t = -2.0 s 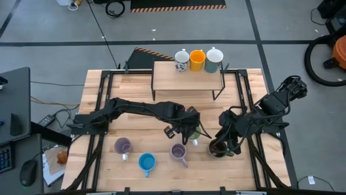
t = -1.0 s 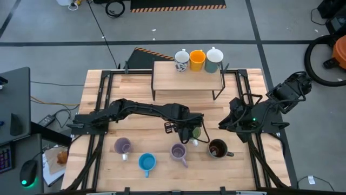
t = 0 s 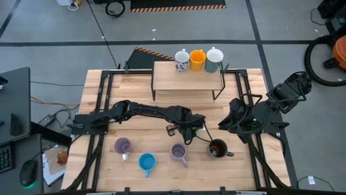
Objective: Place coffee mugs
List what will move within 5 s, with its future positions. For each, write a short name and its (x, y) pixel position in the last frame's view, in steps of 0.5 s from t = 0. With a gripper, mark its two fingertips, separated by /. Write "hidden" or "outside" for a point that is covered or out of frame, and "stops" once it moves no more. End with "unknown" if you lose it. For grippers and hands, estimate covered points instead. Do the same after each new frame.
green mug with white handle: (195, 129) hidden (165, 93) (165, 87) (163, 76) (163, 70) (164, 71) (165, 73) (166, 74) hidden hidden
robot's left gripper: (187, 128)/(186, 128) (182, 127)/(182, 127) (171, 112)/(171, 112) (168, 86)/(168, 86) (167, 73)/(167, 73) (163, 82)/(164, 83) (163, 83)/(163, 83) (165, 80)/(165, 81) (166, 78)/(167, 80) (168, 80)/(168, 82) (166, 81)/(165, 86)
robot's right gripper: (219, 129)/(219, 126) (220, 128)/(220, 124) (221, 123)/(220, 120) (220, 123)/(219, 119) (219, 122)/(219, 119) (218, 120)/(218, 116) stops

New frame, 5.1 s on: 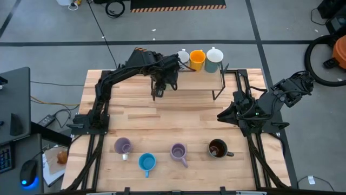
robot's left gripper: (165, 81)/(164, 86) (164, 77)/(162, 82) (164, 78)/(162, 82) (163, 80)/(163, 82) (164, 82)/(163, 82) (163, 82)/(163, 83) (161, 82)/(161, 83) (163, 79)/(163, 81) (164, 77)/(164, 80) (164, 75)/(164, 76) (163, 69)/(163, 70)

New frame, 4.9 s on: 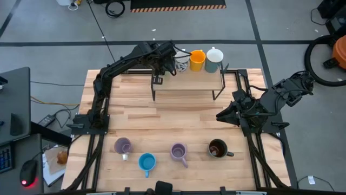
robot's left gripper: (163, 70)/(163, 71) (162, 66)/(162, 67) (162, 63)/(161, 64) (161, 65)/(160, 66) (162, 62)/(162, 66) (169, 63)/(169, 68) (173, 113)/(172, 117) (164, 145)/(164, 150) (168, 152)/(165, 157) (184, 159)/(185, 163) (185, 153)/(187, 157)
robot's right gripper: (217, 120)/(216, 117) (217, 119)/(216, 116) (216, 118)/(216, 115) (215, 116)/(215, 113) (215, 116)/(215, 113) (216, 117)/(215, 114) (220, 130)/(220, 127) (220, 132)/(220, 129) (218, 132)/(218, 128) stops

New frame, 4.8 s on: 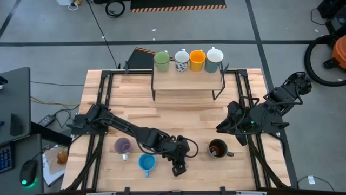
lavender mug with lavender handle: hidden hidden hidden hidden hidden (175, 151) (175, 151) (175, 151) (175, 151) (175, 150) (175, 132)
robot's left gripper: (184, 158)/(185, 163) (184, 153)/(186, 157) (183, 153)/(185, 157) (180, 153)/(182, 157) (177, 154)/(178, 159) (175, 158)/(178, 162) (168, 163)/(172, 166) (170, 162)/(174, 164) (171, 161)/(175, 164) (173, 161)/(174, 162) (172, 146)/(174, 147)

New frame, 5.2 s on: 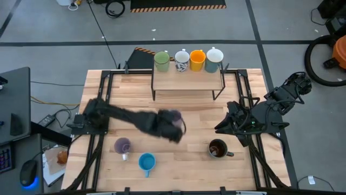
lavender mug with lavender handle: (174, 120) (170, 105) (165, 90) (162, 78) stops
robot's left gripper: (169, 128)/(170, 129) (163, 91)/(164, 91) (160, 84)/(161, 85) (160, 85)/(161, 85) (159, 84)/(162, 85) (158, 84)/(162, 85) (159, 83)/(161, 84) (157, 84)/(158, 85) (156, 83)/(157, 84) (155, 81)/(160, 82) (157, 81)/(161, 82)

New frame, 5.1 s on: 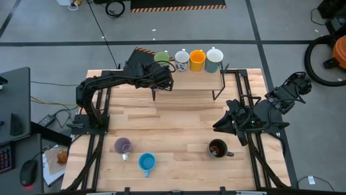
robot's left gripper: (157, 81)/(162, 82) (156, 77)/(161, 78) (165, 125)/(167, 130) (151, 159)/(153, 164) (146, 184)/(145, 190) (151, 180)/(151, 186) (142, 171)/(143, 176) (141, 174)/(144, 179) (152, 163)/(157, 165) (153, 157)/(157, 158) (151, 157)/(155, 157)

